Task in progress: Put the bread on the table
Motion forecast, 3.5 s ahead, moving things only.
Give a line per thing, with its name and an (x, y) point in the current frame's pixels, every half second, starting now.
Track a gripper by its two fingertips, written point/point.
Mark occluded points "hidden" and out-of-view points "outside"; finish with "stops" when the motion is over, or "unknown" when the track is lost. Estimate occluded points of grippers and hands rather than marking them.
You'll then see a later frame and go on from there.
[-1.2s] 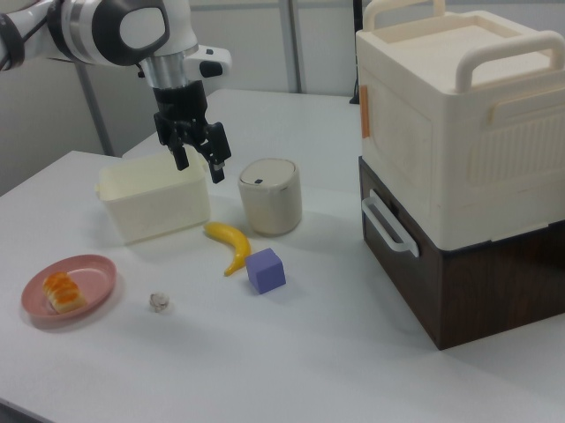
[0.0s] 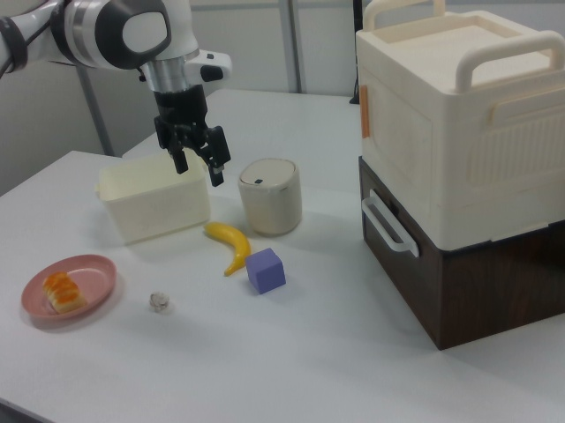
golden bread roll: (64, 293) (64, 293) (64, 293) (71, 287) (88, 273) (109, 273) (135, 286) (142, 290)
gripper: (218, 184)/(186, 173) (165, 194)/(126, 191) (96, 232)/(54, 239) (72, 268)/(30, 283) (83, 279)/(53, 290) (146, 239)/(118, 247) (204, 241)/(174, 246) (231, 219)/(196, 216)

